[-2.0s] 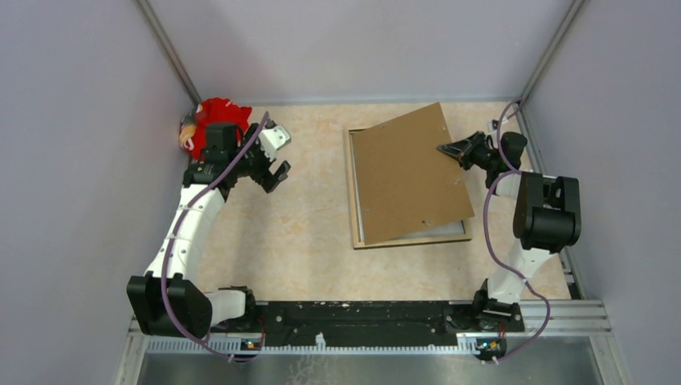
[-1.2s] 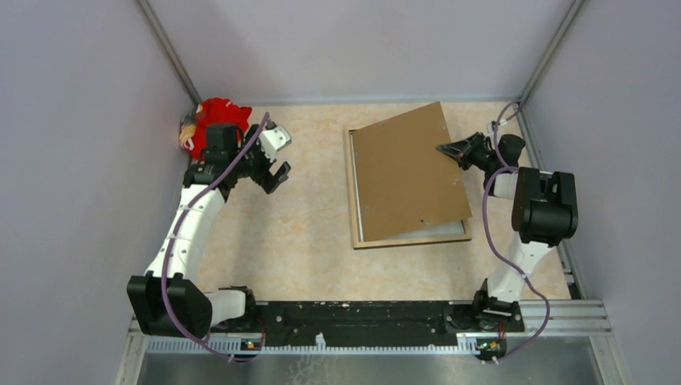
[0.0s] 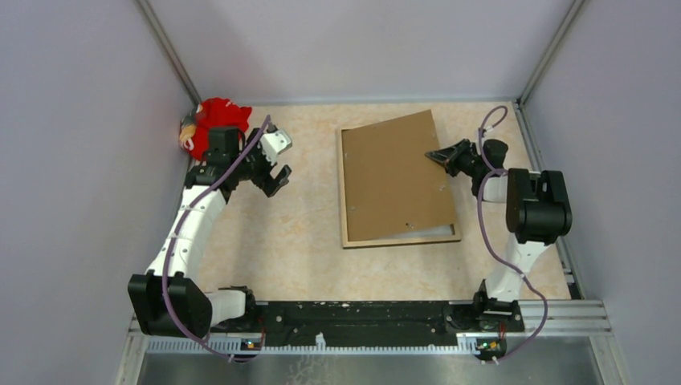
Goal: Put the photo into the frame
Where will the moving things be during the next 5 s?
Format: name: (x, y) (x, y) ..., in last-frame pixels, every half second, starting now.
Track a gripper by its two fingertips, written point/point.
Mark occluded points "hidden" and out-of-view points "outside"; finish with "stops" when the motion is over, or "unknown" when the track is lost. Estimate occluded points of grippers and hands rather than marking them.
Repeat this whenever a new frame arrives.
brown backing board: (395, 177) (380, 184) (365, 192) stops
wooden picture frame: (398, 185) (382, 189) (365, 194) stops
robot's left gripper: (270, 156)/(288, 180) (271, 159)/(289, 183) (271, 161)/(289, 185) (275, 164)/(293, 186) (298, 196)/(304, 201) (303, 201)/(305, 202) stops
robot's right gripper: (426, 155)/(426, 155) (396, 172)/(402, 177) (384, 176)/(409, 183) (390, 159)/(418, 164) (337, 202)/(353, 202) (312, 223)/(324, 224) (306, 221)/(317, 222) (306, 218)/(317, 219) (305, 215)/(315, 216) stops

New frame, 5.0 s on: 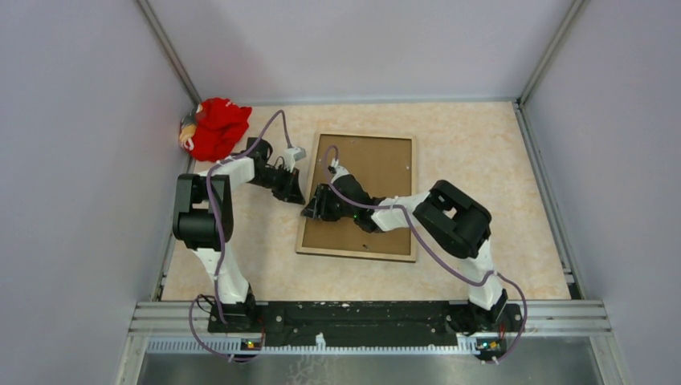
robot's left gripper: (305, 202)/(305, 202) (305, 202)/(305, 202) (303, 177)/(308, 179) (311, 170)/(313, 170) (313, 171)/(314, 171) (313, 171)/(314, 171) (313, 171)/(314, 171) (313, 171)/(314, 171) (313, 171)/(314, 171) (308, 177)/(310, 177) (296, 194)/(299, 196)
robot's right gripper: (302, 213)/(311, 213) (302, 213)/(309, 213) (327, 177)/(339, 179) (326, 162)/(338, 165) (319, 163)/(327, 165) (316, 161)/(324, 164) (314, 161)/(322, 164) (313, 159)/(320, 162) (312, 158)/(318, 161) (304, 161)/(313, 165) (357, 133)/(378, 141)

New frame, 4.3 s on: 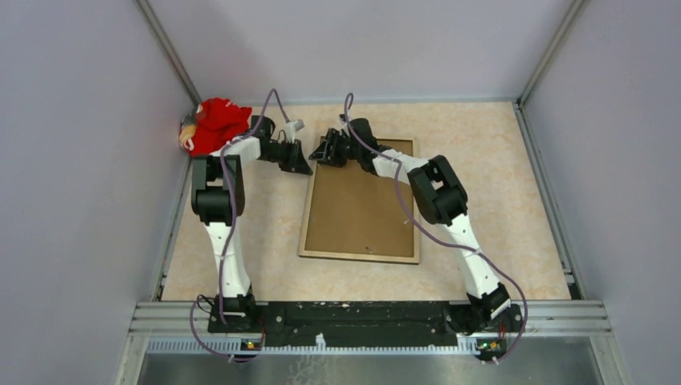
robot's left gripper: (312, 173)/(313, 173) (296, 183)/(300, 184) (302, 205)/(305, 208) (311, 215)/(313, 219) (329, 248)/(334, 257) (318, 198)/(324, 215) (279, 177)/(284, 179) (291, 185)/(292, 185) (292, 187)/(296, 187) (286, 175)/(291, 176) (291, 183)/(291, 183)
robot's right gripper: (309, 159)/(316, 162) (315, 157)/(333, 162) (414, 133)/(435, 148) (378, 137)/(399, 148) (316, 142)/(337, 145) (327, 148)/(349, 152) (320, 169)/(341, 172) (319, 181)/(337, 184) (315, 183)/(332, 187) stops

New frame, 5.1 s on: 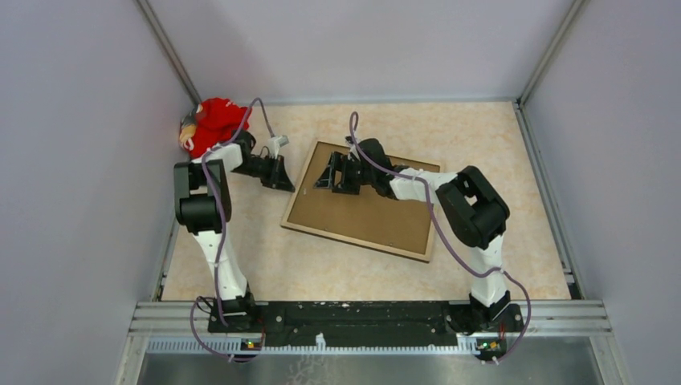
robot's left gripper: (295, 190)/(295, 190) (302, 203)/(302, 203) (302, 203)/(302, 203) (302, 203)/(302, 203) (302, 203)/(302, 203) (302, 203)/(302, 203) (302, 203)/(302, 203) (297, 207)/(297, 207) (298, 215)/(299, 215) (311, 236)/(312, 237) (332, 259)/(335, 268)
robot's right gripper: (314, 186)/(331, 190) (305, 199)/(322, 200) (299, 204)/(316, 205) (297, 203)/(313, 205) (293, 203)/(309, 205) (292, 205)/(307, 206) (291, 203)/(307, 203) (364, 148)/(385, 156) (436, 176)/(460, 191) (408, 146)/(430, 158) (326, 149)/(349, 152)

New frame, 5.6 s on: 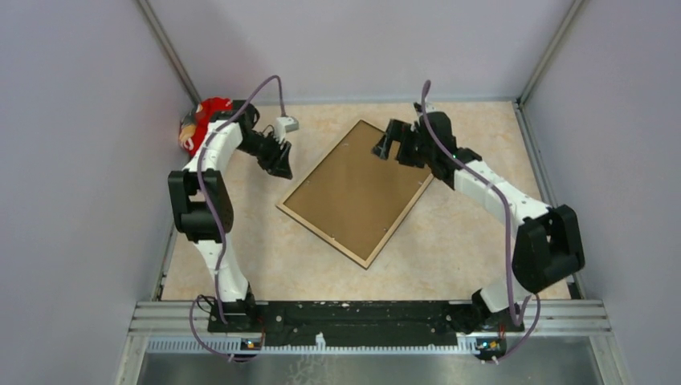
brown backing board: (362, 189) (362, 189) (368, 204) stops
wooden picture frame: (362, 189) (362, 189) (368, 204) stops
robot's left gripper: (288, 172)/(293, 178) (291, 187)/(294, 189) (300, 220)/(302, 221) (304, 226)/(308, 228) (309, 215)/(311, 216) (310, 215)/(311, 215) (310, 215)/(311, 215) (310, 215)/(311, 216) (308, 196)/(313, 197) (321, 186)/(325, 186) (322, 186)/(325, 186)
robot's right gripper: (373, 151)/(398, 156) (387, 196)/(411, 204) (400, 199)/(425, 209) (384, 181)/(410, 188) (311, 216)/(331, 214) (303, 218)/(321, 217) (301, 218)/(318, 218) (298, 218)/(315, 217) (316, 195)/(335, 196) (329, 170)/(347, 173) (322, 167)/(340, 171)

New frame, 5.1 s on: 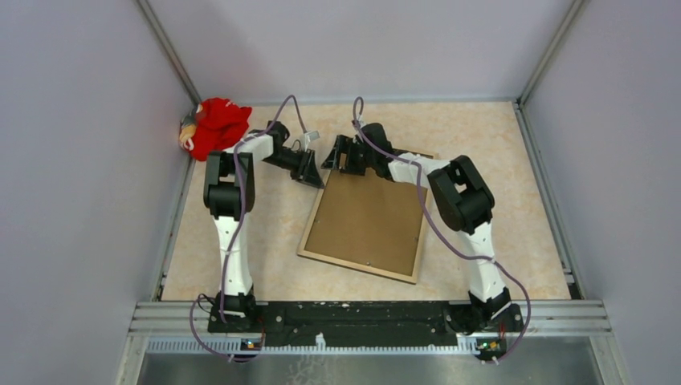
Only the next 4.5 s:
robot's left gripper: (322, 186)/(325, 186) (322, 187)/(324, 187) (322, 187)/(324, 187) (322, 187)/(324, 187) (322, 187)/(324, 187) (322, 187)/(324, 187) (322, 187)/(324, 187) (322, 187)/(324, 187) (321, 187)/(324, 187) (326, 169)/(329, 169)
robot's right gripper: (322, 167)/(340, 171) (320, 163)/(337, 167) (319, 163)/(336, 167) (319, 162)/(335, 165) (352, 150)/(372, 153) (357, 149)/(377, 153) stops

